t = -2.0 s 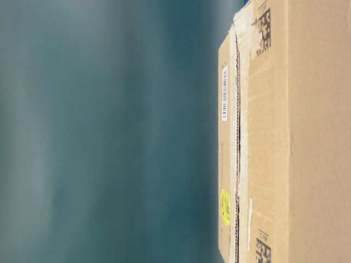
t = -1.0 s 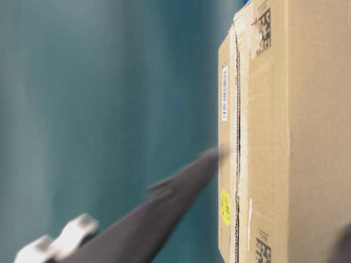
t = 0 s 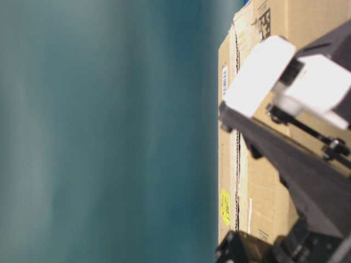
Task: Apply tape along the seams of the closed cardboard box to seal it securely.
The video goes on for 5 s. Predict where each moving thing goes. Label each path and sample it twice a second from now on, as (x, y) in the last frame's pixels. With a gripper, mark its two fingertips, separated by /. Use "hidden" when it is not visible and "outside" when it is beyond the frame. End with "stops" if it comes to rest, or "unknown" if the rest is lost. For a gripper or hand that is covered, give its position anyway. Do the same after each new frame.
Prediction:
strip of brown tape: hidden hidden hidden hidden hidden (205, 107) (221, 128) (233, 148) (234, 157) stops
left gripper: outside outside outside (233, 0)/(247, 0) (202, 41)/(213, 42) (164, 92)/(171, 94) (176, 141)/(181, 143) (205, 170)/(210, 173) (220, 182)/(224, 185) stops
right gripper: outside outside outside outside outside outside (99, 25)/(106, 25) (123, 62)/(130, 62) (160, 116)/(166, 115) (174, 140)/(183, 140) (197, 154)/(207, 156)

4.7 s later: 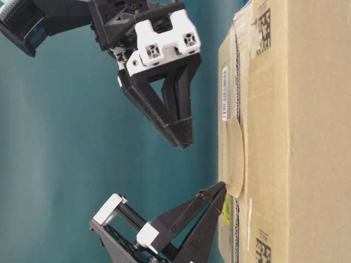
left gripper: (222, 182)/(225, 185) (222, 182)/(225, 185) (211, 174)/(228, 189) (201, 166)/(231, 193) (194, 161)/(234, 196) (201, 178)/(231, 218) (143, 160)/(186, 189) (173, 162)/(192, 170) (215, 169)/(230, 174) (190, 159)/(198, 162) (203, 167)/(209, 170)
right gripper: (177, 146)/(187, 147) (209, 159)/(219, 161) (216, 162)/(226, 164) (223, 164)/(233, 167) (228, 167)/(239, 169) (228, 167)/(239, 169) (227, 160)/(238, 163) (227, 143)/(238, 145) (218, 126)/(228, 126) (193, 141)/(199, 140) (204, 138)/(210, 138)

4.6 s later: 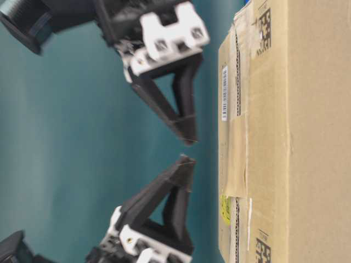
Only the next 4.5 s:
left gripper: (185, 157)/(191, 159) (208, 169)/(214, 172) (231, 182)/(236, 185) (182, 177)/(189, 180) (240, 169)/(247, 173) (243, 164)/(250, 168) (219, 188)/(225, 192) (164, 205)/(172, 209) outside outside
right gripper: (188, 144)/(193, 143) (209, 137)/(214, 137) (230, 131)/(235, 130) (189, 134)/(194, 132) (226, 158)/(231, 156) (237, 164)/(243, 162) (215, 129)/(221, 128) (166, 104)/(172, 104) outside outside

